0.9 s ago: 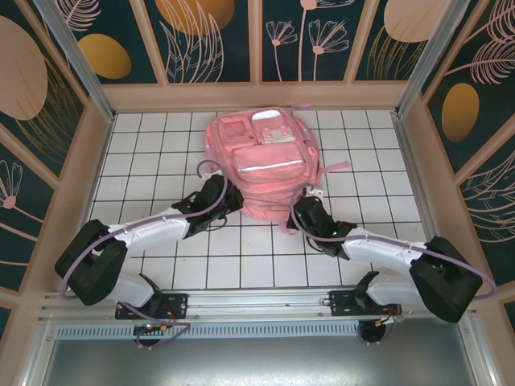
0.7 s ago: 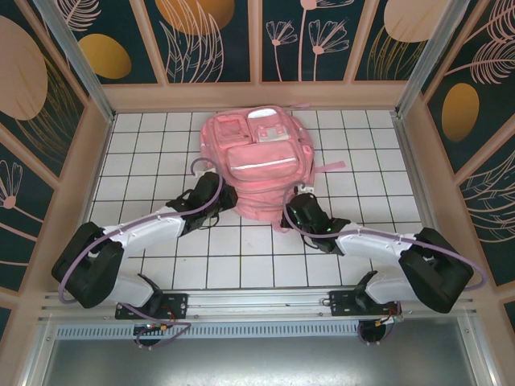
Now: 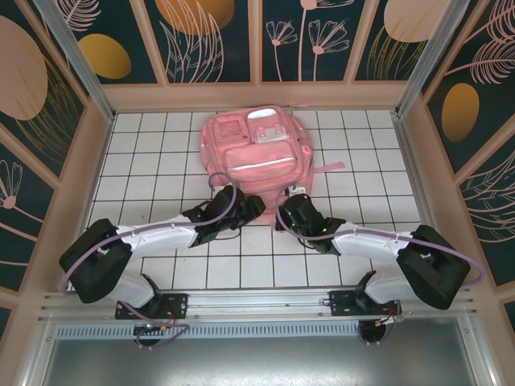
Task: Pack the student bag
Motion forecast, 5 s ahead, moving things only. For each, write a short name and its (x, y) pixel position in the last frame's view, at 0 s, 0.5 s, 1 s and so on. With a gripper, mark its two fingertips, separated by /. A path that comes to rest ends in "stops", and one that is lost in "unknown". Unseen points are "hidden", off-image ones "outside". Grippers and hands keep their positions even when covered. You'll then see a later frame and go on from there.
pink backpack: (257, 162) (257, 162) (252, 164) (244, 169) (242, 169) stops
robot's left gripper: (252, 211)/(262, 204) (263, 206)/(263, 206) (241, 205)/(241, 205) (213, 208)/(213, 208) (209, 209)/(209, 208) (216, 214)/(228, 207) (250, 217)/(263, 210) (261, 215)/(271, 203) (256, 207)/(256, 207) (237, 210)/(238, 210) (251, 205)/(251, 205)
robot's right gripper: (280, 210)/(280, 210) (281, 210)/(281, 210) (274, 207)/(274, 207) (288, 202)/(288, 202) (297, 189)/(297, 189) (295, 186)/(295, 186) (295, 185)/(295, 185) (295, 185)/(295, 185) (294, 185)/(294, 185) (290, 188)/(290, 188) (294, 179)/(294, 179)

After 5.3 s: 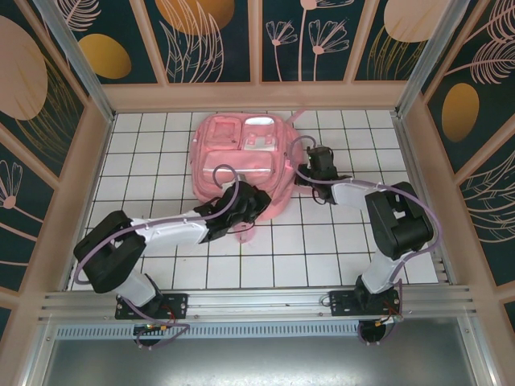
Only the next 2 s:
robot's left gripper: (268, 198)/(269, 197) (263, 198)/(283, 185) (190, 157)/(218, 145) (124, 166)/(152, 153) (121, 186)/(148, 173)
robot's right gripper: (303, 170)/(303, 170) (310, 158)/(326, 162) (325, 148)/(354, 156) (345, 160)/(374, 167) (359, 175)/(386, 184)

